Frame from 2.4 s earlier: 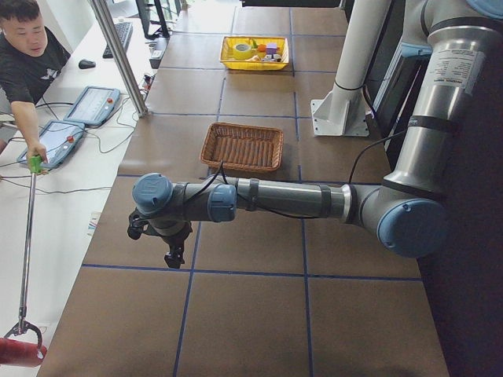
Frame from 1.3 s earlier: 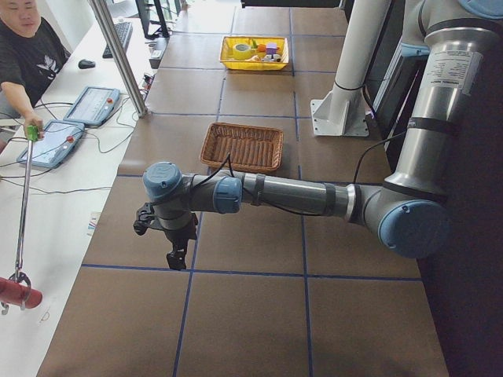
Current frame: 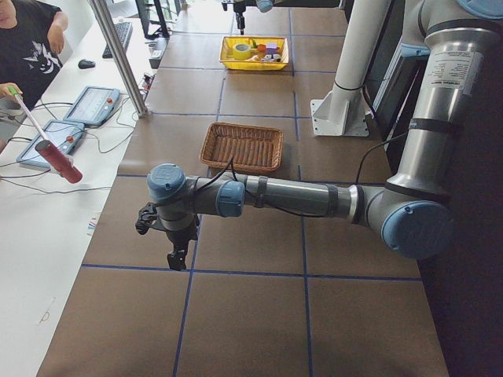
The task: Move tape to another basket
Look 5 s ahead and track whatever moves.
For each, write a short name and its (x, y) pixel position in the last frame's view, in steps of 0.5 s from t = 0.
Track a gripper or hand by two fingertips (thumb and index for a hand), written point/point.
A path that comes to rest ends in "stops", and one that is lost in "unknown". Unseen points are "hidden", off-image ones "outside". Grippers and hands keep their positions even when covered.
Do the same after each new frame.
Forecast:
yellow tape roll: (242, 51) (242, 51) (242, 51) (241, 48) (239, 44) (241, 43) (250, 40) (261, 31) (272, 23) (277, 18) (280, 19)
red bottle: (59, 161) (66, 113) (72, 65) (63, 50) (49, 45) (41, 46) (42, 51) (42, 57) (42, 63) (42, 62) (34, 50)
reacher tool with green handle: (40, 132) (36, 102) (32, 72) (48, 84) (70, 111) (85, 126) (90, 127) stops
hand on the left: (21, 93)/(16, 100) outside outside outside outside (61, 73)/(63, 83) (63, 69)/(69, 80) (53, 62)/(59, 71) (43, 55)/(50, 63) (45, 57)/(51, 65) (35, 44)/(42, 51)
hand on the right: (53, 49)/(58, 53) (61, 47)/(69, 52) (70, 45)/(79, 50) (62, 43)/(71, 49) (48, 40)/(57, 48) (41, 40)/(49, 47) (40, 43)/(45, 48) (36, 45)/(34, 47) (32, 48)/(24, 46) (31, 45)/(24, 46) (39, 54)/(37, 55)
robot's left gripper: (184, 267)/(195, 241) (184, 266)/(195, 240) (186, 261)/(196, 235) (186, 258)/(196, 231) (185, 238)/(194, 212) (198, 170)/(200, 145) (218, 113)/(216, 89) (239, 71)/(235, 47) (261, 43)/(254, 20) (272, 33)/(265, 11) (276, 28)/(270, 5)
robot's right gripper: (242, 35)/(239, 30) (244, 45)/(240, 39) (244, 48)/(241, 43) (243, 49)/(242, 46) (239, 43)/(239, 42) (241, 42)/(241, 41) (252, 45)/(253, 46) (264, 40)/(264, 42) (272, 33)/(272, 36) (277, 30)/(277, 34) (283, 32)/(283, 35)

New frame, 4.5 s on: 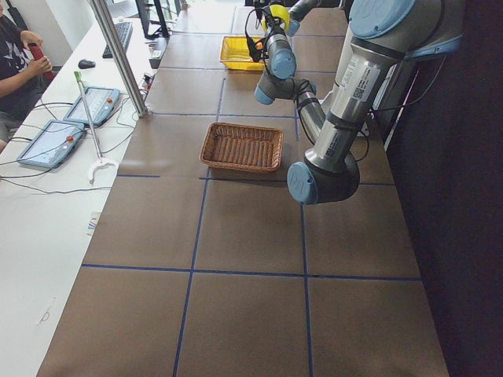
yellow tape roll: (277, 18) (280, 19) (282, 20) (285, 20) (285, 21) (285, 21) (280, 32) (265, 63) (250, 95) (246, 114) (245, 129)
red bottle: (42, 62) (34, 49) (26, 37) (19, 25) (12, 17) (6, 9) (3, 6) (9, 13) (14, 19) (23, 30) (32, 43)
hand on the left: (45, 57)/(51, 65) (34, 43)/(42, 50) (24, 29)/(32, 35) (15, 17)/(24, 22) outside outside outside outside (8, 9)/(19, 14) (18, 20)/(28, 26) (30, 35)/(39, 40)
hand on the right: (31, 45)/(24, 46) (40, 55)/(38, 56) (49, 65)/(52, 66) (57, 74)/(63, 74) (57, 74)/(63, 74) (57, 74)/(63, 74) (57, 74)/(64, 74) (57, 74)/(64, 72) (57, 73)/(64, 70) (50, 65)/(60, 62) (42, 54)/(55, 53)
robot's left gripper: (272, 33)/(266, 10) (276, 28)/(270, 5) (279, 26)/(273, 4) (282, 24)/(276, 3) (282, 21)/(277, 3) (279, 13)/(279, 13) (282, 11)/(282, 11) (275, 34)/(275, 34) (247, 81)/(247, 80) (237, 119)/(237, 119) (244, 137)/(243, 137)
robot's right gripper: (277, 30)/(278, 34) (283, 32)/(284, 35) (285, 33)/(285, 37) (286, 34)/(287, 37) (286, 34)/(287, 39) (284, 27)/(286, 43) (283, 23)/(286, 42) (272, 27)/(275, 43) (252, 36)/(255, 47) (246, 39)/(249, 45) (246, 40)/(249, 46)

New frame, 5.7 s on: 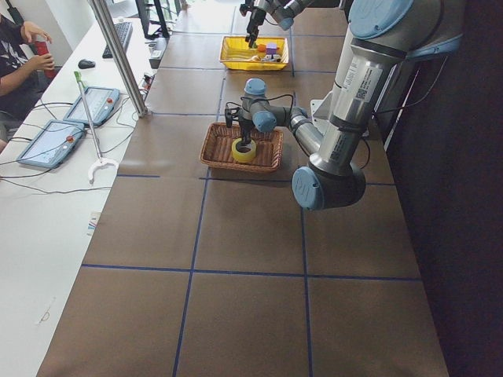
red bottle: (45, 60) (43, 59) (42, 51) (63, 23) (84, 10) (92, 10) stops
hand on the left: (47, 54)/(53, 60) (46, 54)/(53, 59) (44, 44)/(51, 48) (54, 49)/(59, 53) (61, 58)/(63, 63) stops
hand on the right: (31, 40)/(48, 41) (31, 42)/(43, 43) (30, 44)/(38, 43) (55, 20)/(59, 17) (79, 7)/(81, 3) (84, 12)/(87, 10) (75, 22)/(78, 23) (67, 33)/(70, 38) (59, 52)/(63, 55) (55, 61)/(60, 64) (55, 61)/(60, 64)
robot's left gripper: (243, 144)/(243, 142) (234, 141)/(234, 130) (212, 153)/(216, 141) (195, 209)/(206, 193) (193, 261)/(202, 238) (204, 274)/(211, 245) (214, 283)/(221, 253) (218, 280)/(224, 250) (218, 280)/(225, 250) (220, 287)/(227, 257) (219, 285)/(226, 256)
robot's right gripper: (246, 43)/(249, 48) (241, 36)/(242, 37) (240, 18)/(239, 15) (256, 5)/outside outside outside (258, 2)/outside stops

